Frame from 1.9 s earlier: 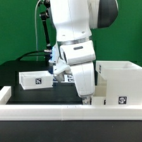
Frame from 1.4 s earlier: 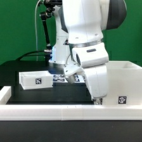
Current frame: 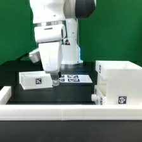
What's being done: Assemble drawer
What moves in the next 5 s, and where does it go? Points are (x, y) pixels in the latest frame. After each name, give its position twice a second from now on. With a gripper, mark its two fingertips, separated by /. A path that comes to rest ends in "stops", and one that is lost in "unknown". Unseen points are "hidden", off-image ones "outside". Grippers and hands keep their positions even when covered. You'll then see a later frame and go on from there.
gripper: (55, 84)/(57, 78) (54, 84)/(58, 78) (40, 80)/(56, 75) (39, 80)/(58, 75) (36, 72)/(55, 71) (36, 71)/(55, 70) (34, 72)/(52, 72) (36, 79)/(53, 78) (38, 82)/(54, 81) (45, 81)/(49, 81) (46, 81)/(47, 81)

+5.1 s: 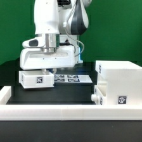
white drawer with knob: (37, 79) (43, 77) (48, 77) (56, 78) (65, 79) (73, 79) (77, 80) (79, 81) (82, 82) (83, 82) (84, 82)
gripper: (48, 81)/(49, 81) (55, 78)/(56, 77) (60, 77)/(61, 77) (65, 77)/(66, 77) (66, 79)/(66, 78) (72, 78)/(72, 78) (72, 79)/(73, 79) (76, 79)/(76, 78) (77, 80)/(77, 79) stops

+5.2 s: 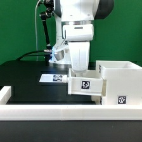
white drawer with knob: (85, 82) (86, 83) (89, 83) (93, 83) (94, 83) (94, 83) (94, 83) (94, 83) (94, 83) (94, 83) (96, 83)
gripper: (79, 80)/(79, 80) (80, 81)/(79, 80) (83, 81)/(83, 81) (86, 81)/(86, 81) (87, 82)/(87, 81) (87, 82)/(86, 78) (82, 67)/(80, 62) (65, 71)/(64, 66) (59, 79)/(59, 73) (64, 87)/(63, 80) (74, 87)/(73, 80)

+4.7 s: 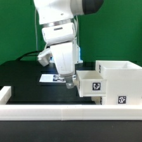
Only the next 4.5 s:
white drawer with knob: (94, 83) (97, 83) (101, 83) (105, 83) (106, 83) (107, 83) (108, 83) (110, 83) (113, 83) (114, 83)
gripper: (70, 87)/(69, 80) (74, 87)/(73, 80) (84, 88)/(81, 80) (86, 88)/(83, 81) (86, 89)/(83, 81) (89, 90)/(84, 84) (88, 90)/(83, 84) (92, 90)/(86, 84) (97, 90)/(91, 84) (95, 90)/(90, 84)

